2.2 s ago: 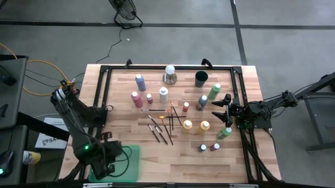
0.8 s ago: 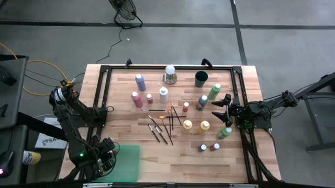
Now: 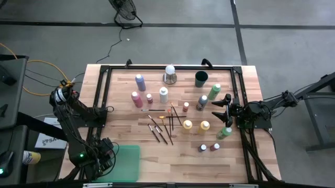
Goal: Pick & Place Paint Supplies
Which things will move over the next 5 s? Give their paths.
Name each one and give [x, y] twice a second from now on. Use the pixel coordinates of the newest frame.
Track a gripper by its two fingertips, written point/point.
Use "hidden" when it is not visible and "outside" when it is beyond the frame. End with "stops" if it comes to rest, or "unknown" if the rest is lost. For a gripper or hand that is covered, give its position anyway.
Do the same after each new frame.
robot's left gripper: [104, 147]/[108, 155] [105, 146]/[110, 155] [126, 140]/[128, 150] [147, 122]/[149, 131] [154, 94]/[157, 102] [151, 92]/[153, 100] [148, 90]/[151, 98] [148, 90]/[150, 98] [148, 90]/[150, 98] [146, 93]/[148, 101] [147, 93]/[149, 100]

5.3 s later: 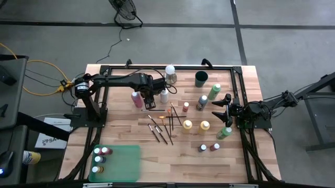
small pink paint bottle: hidden [148, 104] [143, 116] hidden hidden hidden hidden hidden hidden hidden hidden
robot's left gripper: [148, 94]/[149, 99] [147, 95]/[147, 98] [142, 110]/[141, 114] [125, 134]/[125, 139] [116, 150]/[116, 155] [104, 156]/[105, 160] [101, 155]/[102, 159] [101, 154]/[103, 160] [101, 154]/[102, 162] [108, 154]/[109, 163] [123, 142]/[125, 150]

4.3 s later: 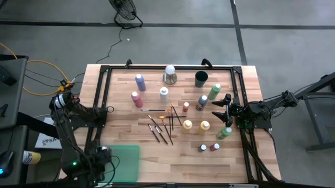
robot's left gripper: [104, 155]/[105, 164] [116, 149]/[117, 157] [131, 131]/[134, 138] [135, 115]/[137, 124] [143, 109]/[144, 118] [146, 103]/[147, 111] [146, 100]/[148, 107] [146, 100]/[148, 108] [146, 103]/[146, 111] stops
robot's right gripper: [211, 112]/[211, 103] [211, 112]/[211, 103] [211, 112]/[211, 103] [211, 112]/[211, 103] [213, 113]/[210, 109] [225, 101]/[219, 98] [217, 113]/[215, 106] [222, 149]/[224, 141] [226, 166]/[233, 159] [216, 164]/[223, 157] [211, 159]/[219, 153]

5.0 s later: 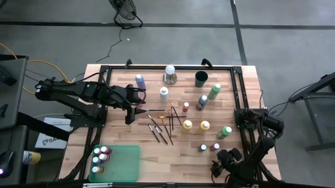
small purple paint bottle: [215, 147] [215, 147] [215, 147] hidden hidden [196, 131] [178, 120] [172, 120] stops
robot's left gripper: [146, 103]/[146, 111] [146, 103]/[146, 111] [146, 103]/[147, 111] [146, 103]/[146, 111] [146, 106]/[146, 114] [157, 110]/[156, 118] [169, 109]/[168, 117] [174, 108]/[174, 116] [177, 111]/[177, 119] [177, 113]/[177, 117] [173, 115]/[173, 119]
robot's right gripper: [211, 159]/[219, 153] [207, 154]/[215, 149] [208, 150]/[215, 146] [211, 150]/[214, 148] [212, 152]/[215, 149] [189, 138]/[190, 134] [173, 127]/[173, 123] [168, 126]/[168, 123] [166, 125]/[166, 121] [167, 126]/[167, 122] [169, 127]/[169, 123]

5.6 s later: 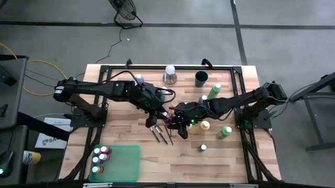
small purple paint bottle: [167, 119] [167, 120] [167, 121] [166, 121] [155, 128] [137, 140] [122, 156] [114, 164] [106, 166] stops
robot's left gripper: [167, 115]/[166, 119] [165, 115]/[164, 124] [166, 115]/[165, 123] [166, 117]/[165, 121] [160, 117]/[160, 121] [132, 139]/[130, 143] [121, 151]/[120, 156] [112, 163]/[111, 168] [104, 165]/[103, 169] [105, 162]/[105, 167] [101, 163]/[100, 168]
robot's right gripper: [169, 127]/[169, 124] [169, 128]/[170, 125] [170, 129]/[170, 126] [170, 129]/[170, 125] [171, 133]/[172, 126] [174, 133]/[174, 126] [173, 131]/[174, 124] [172, 128]/[173, 122] [172, 127]/[173, 120] stops

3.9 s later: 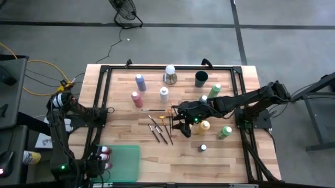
robot's left gripper: [105, 164]/[104, 168] [105, 163]/[104, 168] [101, 163]/[100, 168] [102, 162]/[101, 168] [100, 160]/[98, 169] [99, 155]/[97, 165] [119, 142]/[118, 152] [138, 136]/[137, 145] [140, 136]/[140, 145] stops
robot's right gripper: [172, 127]/[173, 120] [171, 125]/[173, 119] [171, 126]/[173, 119] [171, 126]/[173, 119] [171, 126]/[173, 119] [175, 128]/[177, 121] [192, 130]/[195, 123] [210, 147]/[213, 141] [209, 162]/[213, 155] [200, 156]/[205, 150] [196, 152]/[202, 147]

